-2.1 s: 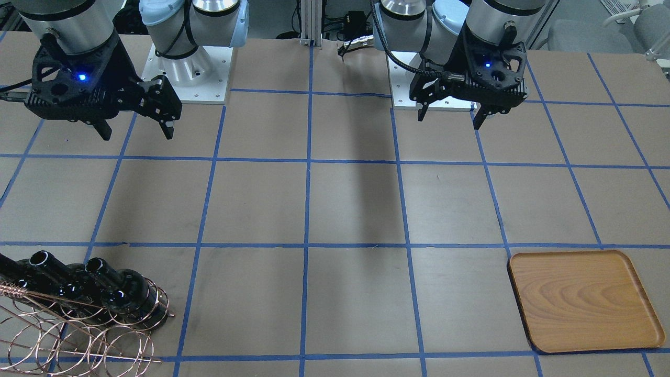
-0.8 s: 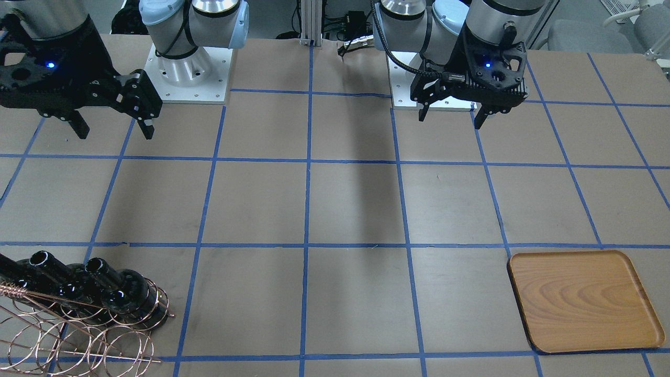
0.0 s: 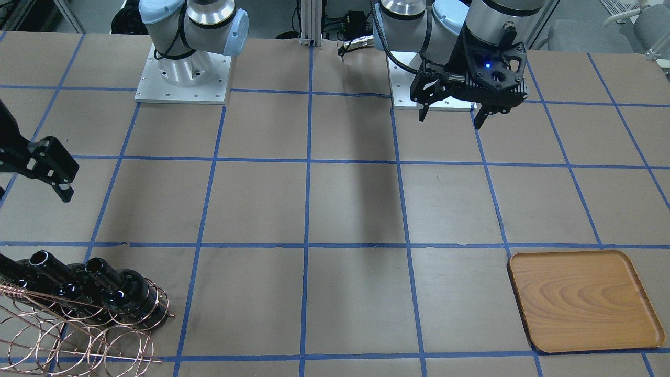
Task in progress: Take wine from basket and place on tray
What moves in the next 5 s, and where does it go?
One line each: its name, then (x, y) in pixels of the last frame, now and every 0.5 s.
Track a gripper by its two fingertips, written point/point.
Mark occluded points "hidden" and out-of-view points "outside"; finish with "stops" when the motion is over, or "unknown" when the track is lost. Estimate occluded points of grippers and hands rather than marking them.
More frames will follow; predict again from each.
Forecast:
dark wine bottle: (75, 286) (75, 286) (75, 286) (75, 286) (68, 274) (59, 262) (59, 212) (111, 181) (196, 185) (275, 200) (310, 205)
robot's left gripper: (473, 125)/(423, 118) (473, 125)/(423, 118) (474, 125)/(423, 118) (474, 125)/(423, 118) (474, 125)/(423, 118) (474, 125)/(423, 118) (474, 125)/(423, 118) (481, 124)/(430, 116) (497, 123)/(445, 114) (503, 124)/(451, 114) (503, 123)/(452, 113)
robot's right gripper: (69, 194)/(5, 194) (69, 242)/(16, 244) (77, 260)/(28, 262) (69, 266)/(40, 267) (65, 262)/(45, 263) (41, 238)/(17, 240) (28, 160)/(2, 162) (84, 126)/(58, 127) (202, 143)/(180, 144) (283, 163)/(264, 164) (321, 172)/(304, 173)

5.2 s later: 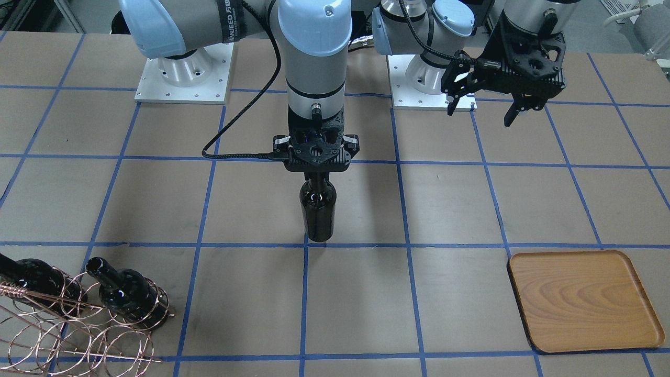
robot's left gripper: (503, 123)/(452, 113) (503, 123)/(451, 113) (501, 123)/(450, 113) (500, 123)/(449, 113) (497, 124)/(446, 115) (468, 126)/(418, 122) (402, 128)/(354, 125) (368, 154)/(321, 152) (359, 175)/(314, 174) (351, 181)/(314, 180) (343, 182)/(319, 181)
robot's right gripper: (324, 174)/(307, 174) (331, 172)/(315, 172) (329, 171)/(313, 171) (339, 170)/(306, 171) (333, 151)/(283, 152) (254, 163)/(199, 157) (191, 168)/(135, 162) (163, 163)/(104, 162) stops

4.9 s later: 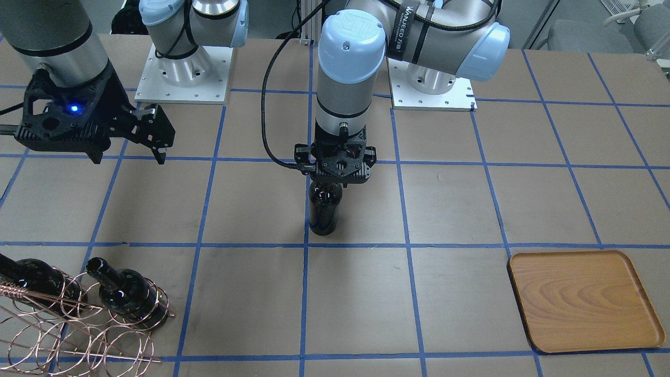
dark wine bottle: (325, 202) (325, 202) (334, 201) (345, 200) (365, 201) (482, 220) (562, 242) (621, 260) (629, 267) (637, 274) (642, 280)
robot's left gripper: (344, 182)/(318, 181) (339, 182)/(317, 181) (334, 179)/(313, 178) (333, 178)/(317, 177) (376, 173)/(359, 171) (501, 194)/(483, 191) (616, 211)/(598, 209) outside/(656, 240) outside outside outside

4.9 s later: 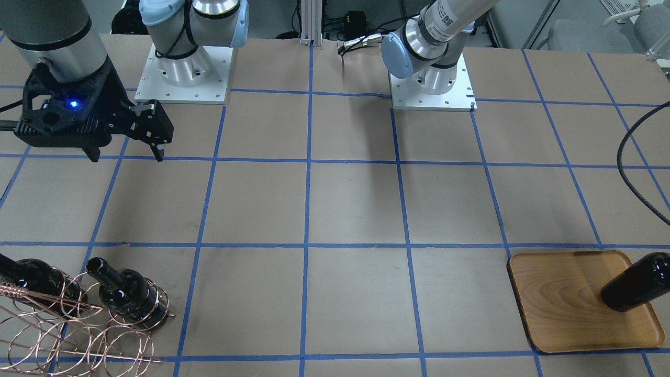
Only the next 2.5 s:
robot's left gripper: outside outside outside outside/(669, 250) outside/(646, 219) (586, 177)/(537, 180)

